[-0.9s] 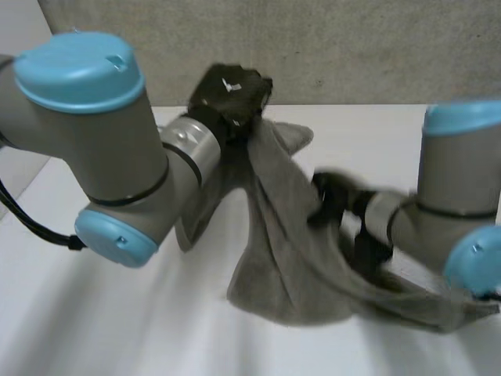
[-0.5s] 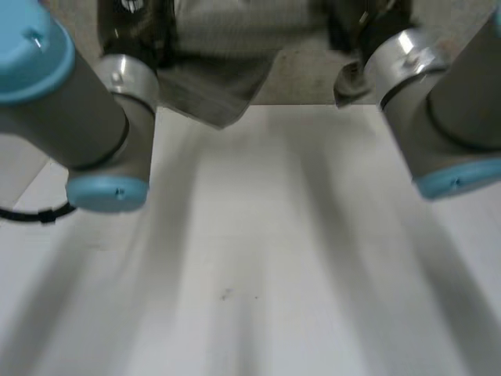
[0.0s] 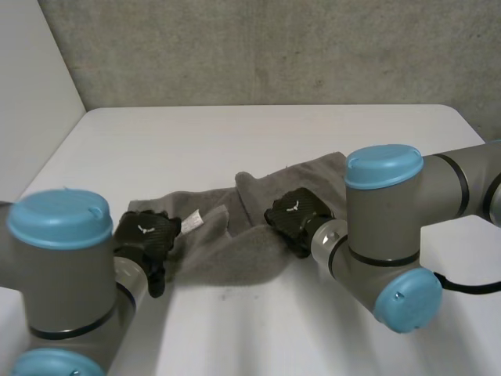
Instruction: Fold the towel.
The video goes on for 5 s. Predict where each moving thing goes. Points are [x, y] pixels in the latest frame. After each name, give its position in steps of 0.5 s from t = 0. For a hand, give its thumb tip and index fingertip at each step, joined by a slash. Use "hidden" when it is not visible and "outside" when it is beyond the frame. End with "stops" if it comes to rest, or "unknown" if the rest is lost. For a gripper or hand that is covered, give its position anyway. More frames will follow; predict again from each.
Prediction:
grey towel: [257, 221] [265, 225] [265, 227] [258, 218] [258, 211] [254, 203] [232, 193] [211, 183] [210, 176] [243, 212] [253, 117]
left robot hand: [157, 293]/[177, 229] [222, 233]/[257, 172] [216, 252]/[248, 219] [214, 206]/[230, 182] [181, 208]/[191, 187] [147, 202]/[154, 183] [112, 161]/[122, 138] [78, 120]/[90, 94] [63, 111]/[77, 84] [98, 164]/[109, 144] [98, 96]/[107, 79]
right robot hand: [291, 248]/[269, 221] [294, 249]/[276, 222] [295, 252]/[276, 226] [296, 215]/[278, 186] [306, 223]/[283, 189] [313, 232]/[287, 195] [306, 246]/[287, 207] [299, 259]/[286, 220] [336, 206]/[326, 176] [376, 202]/[362, 180] [392, 137]/[377, 111]

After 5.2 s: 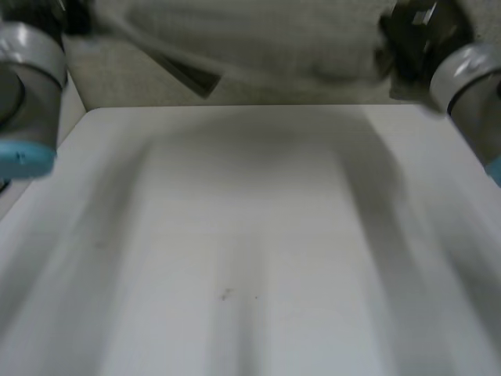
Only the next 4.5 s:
grey towel: [247, 38] [281, 177] [284, 212] [282, 214] [281, 212] [289, 194] [263, 49] [243, 94] [271, 202] [270, 205]
left robot hand: [81, 28]/[91, 11] [119, 157]/[128, 142] [124, 183]/[133, 166] [117, 181]/[126, 164] [116, 183]/[124, 165] [100, 213]/[112, 198] outside [88, 91]/[98, 77] [112, 210]/[120, 191] [104, 211]/[113, 193]
right robot hand: [396, 78]/[384, 49] [401, 200]/[377, 153] [410, 262]/[389, 221] [385, 279]/[377, 244] [391, 259]/[385, 235] [443, 263]/[420, 243] outside [415, 137]/[395, 115] [408, 249]/[388, 222] [422, 269]/[402, 227]

